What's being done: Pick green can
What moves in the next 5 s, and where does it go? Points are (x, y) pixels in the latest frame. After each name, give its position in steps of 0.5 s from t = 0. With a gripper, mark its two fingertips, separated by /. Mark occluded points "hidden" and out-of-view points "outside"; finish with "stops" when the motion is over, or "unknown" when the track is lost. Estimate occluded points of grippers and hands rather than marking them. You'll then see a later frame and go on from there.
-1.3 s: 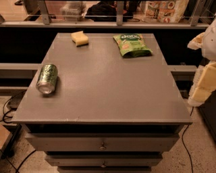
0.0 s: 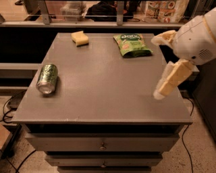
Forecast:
green can: (47, 78) (47, 78) (47, 78) (47, 78) (47, 78) (47, 78) (47, 78) (47, 78) (47, 78) (46, 76) (47, 65)
robot gripper: (157, 96)/(153, 41) (139, 94)/(136, 40) (122, 92)/(121, 44) (104, 91)/(104, 48) (82, 90)/(84, 53) (62, 89)/(67, 53) (47, 89)/(54, 54) (44, 92)/(51, 57) (46, 94)/(51, 63) (45, 91)/(52, 64) (48, 80)/(53, 54)

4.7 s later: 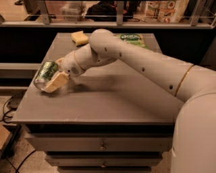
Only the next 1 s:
green can: (46, 75) (48, 59) (49, 44)
robot gripper: (45, 90)/(52, 64) (49, 76)/(54, 48) (53, 62)/(56, 32)

